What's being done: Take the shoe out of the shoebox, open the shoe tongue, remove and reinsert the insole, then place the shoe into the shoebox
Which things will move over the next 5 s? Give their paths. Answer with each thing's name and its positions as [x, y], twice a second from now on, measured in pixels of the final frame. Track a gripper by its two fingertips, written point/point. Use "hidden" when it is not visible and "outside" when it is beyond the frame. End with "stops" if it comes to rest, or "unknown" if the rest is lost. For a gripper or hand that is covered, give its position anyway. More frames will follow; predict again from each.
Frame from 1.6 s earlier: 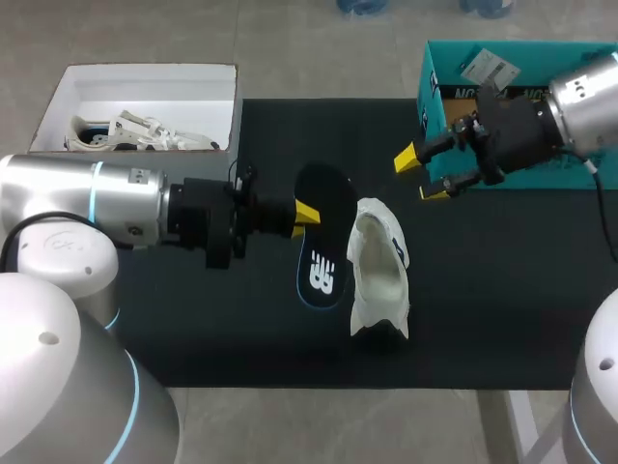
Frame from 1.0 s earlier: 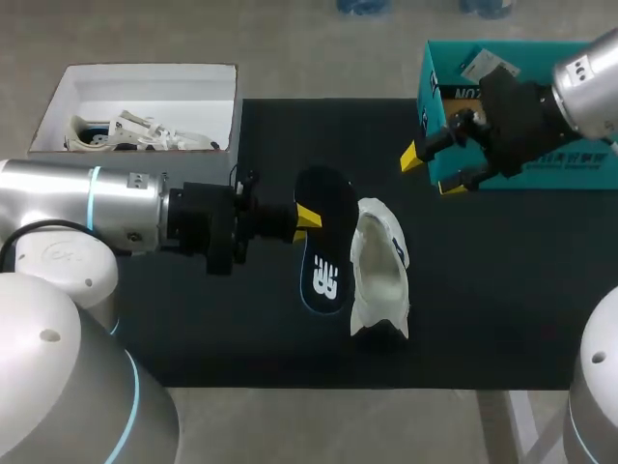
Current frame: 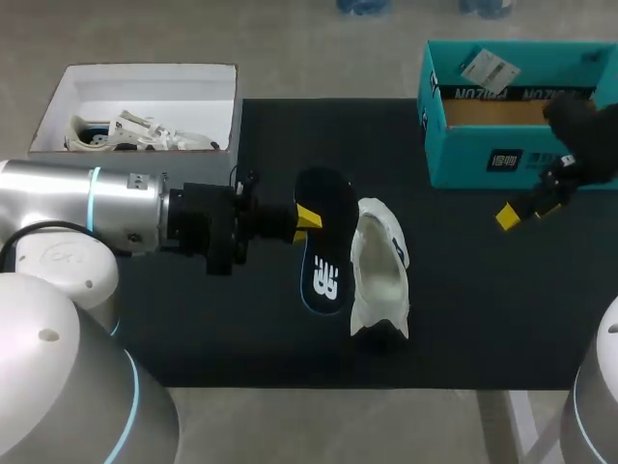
black insole: [326, 237] [326, 237] [326, 237] [326, 237] [326, 246] [330, 271] [338, 300] [357, 309] [372, 302] [378, 292] [380, 278]
robot's left gripper: [320, 225]/[320, 226] [320, 225]/[320, 226] [320, 225]/[320, 226] [320, 225]/[320, 226] [320, 225]/[320, 226] [318, 259]/[318, 260] [329, 293]/[329, 294] [352, 296]/[352, 297] [371, 293]/[370, 294] [372, 284]/[372, 285] [375, 268]/[374, 269]
robot's right gripper: [502, 226]/[532, 215] [527, 198]/[558, 181] stops

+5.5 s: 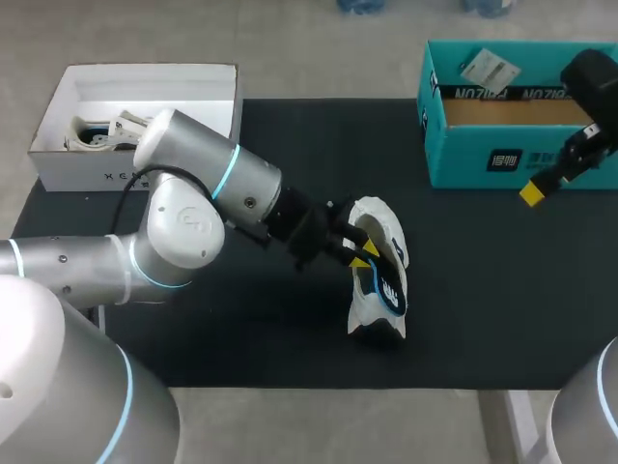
black insole: [384, 276] [384, 276] [381, 269] [379, 262] [379, 260] [380, 259] [377, 254] stops
robot's left gripper: [377, 257]/[372, 262] [384, 258]/[372, 274] [375, 269]/[375, 270] [368, 267]/[368, 267] [375, 255]/[366, 266] [382, 262]/[371, 275] [370, 264]/[370, 265] [367, 270]/[366, 271] [378, 254]/[360, 274] [378, 267]/[372, 274] [367, 267]/[366, 268]

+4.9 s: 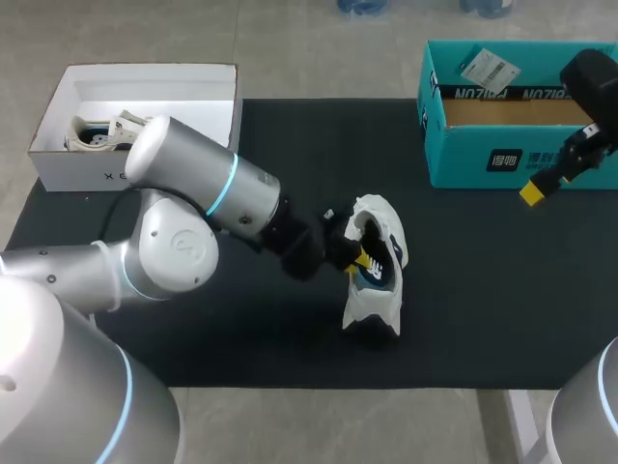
robot's left gripper: [368, 267]/[367, 268] [371, 279]/[371, 280] [381, 247]/[357, 267] [380, 237]/[337, 254] [381, 242]/[333, 255] [382, 244]/[338, 255] [375, 261]/[366, 262] [368, 287]/[368, 287] [376, 284]/[376, 284] [377, 244]/[377, 244] [382, 248]/[375, 248]
robot's right gripper: [527, 202]/[561, 181] [527, 202]/[560, 181] [527, 202]/[561, 181] [527, 202]/[560, 181] [536, 194]/[570, 172] [569, 195]/[603, 173] stops

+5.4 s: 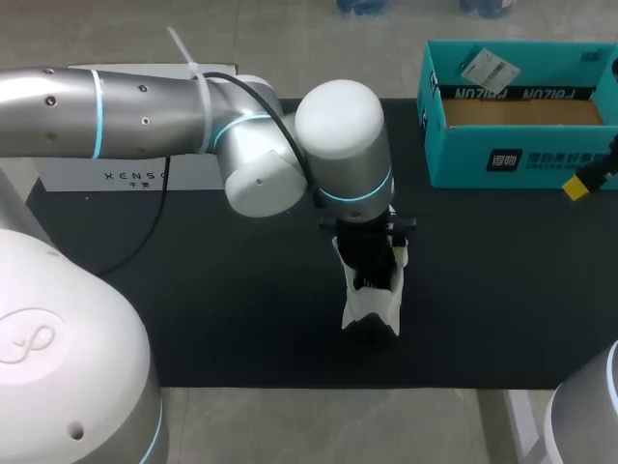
robot's left gripper: [392, 247]/[357, 246] [401, 234]/[352, 232] [406, 183]/[356, 185] [377, 175]/[365, 176] [363, 216]/[363, 216] [367, 213]/[367, 213] [374, 204]/[374, 204] [365, 229]/[365, 229] [355, 217]/[349, 220] [373, 210]/[333, 227] [357, 224]/[316, 250]

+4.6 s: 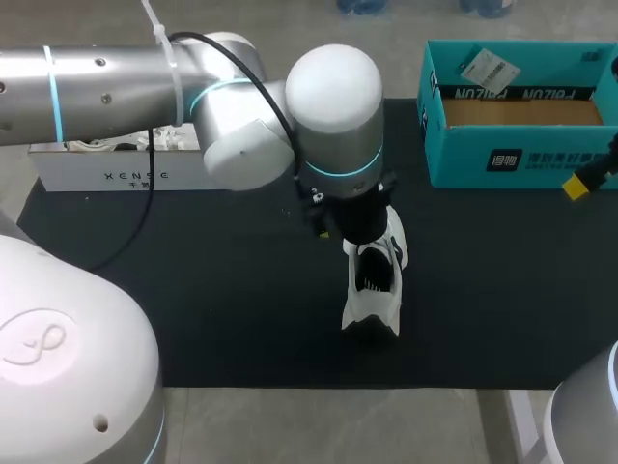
white sneaker: [375, 269] [375, 269] [375, 269] [375, 269] [375, 269] [375, 269] [375, 269] [376, 265] [378, 256] [376, 217] [373, 171]
robot's left gripper: [374, 211]/[330, 231] [353, 227]/[315, 255] [341, 241]/[323, 281] [338, 246]/[327, 286] [364, 266]/[355, 306] [376, 283]/[371, 323] [374, 292]/[370, 324] [373, 312]/[373, 317] [374, 308]/[373, 311] [377, 255]/[376, 259] [371, 231]/[370, 235]
robot's right gripper: [569, 196]/[603, 174] [569, 196]/[603, 174] [569, 196]/[603, 174] [595, 184]/outside outside stops

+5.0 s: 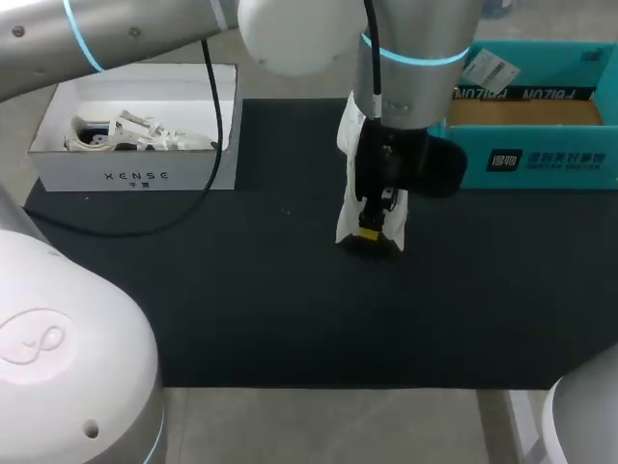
white sneaker: [373, 171] [336, 149] [300, 126] [242, 101] [151, 72] [132, 58] [141, 55] [143, 54] [144, 52] [144, 58] [150, 62]
robot's left gripper: [371, 231]/[370, 235] [372, 232]/[371, 236] [323, 185]/[322, 188] [226, 130]/[225, 133] [130, 104]/[128, 107] [108, 83]/[107, 85] [128, 75]/[126, 77] [128, 75]/[127, 76] [105, 82]/[102, 84] [76, 72]/[72, 73] [73, 69]/[69, 69]

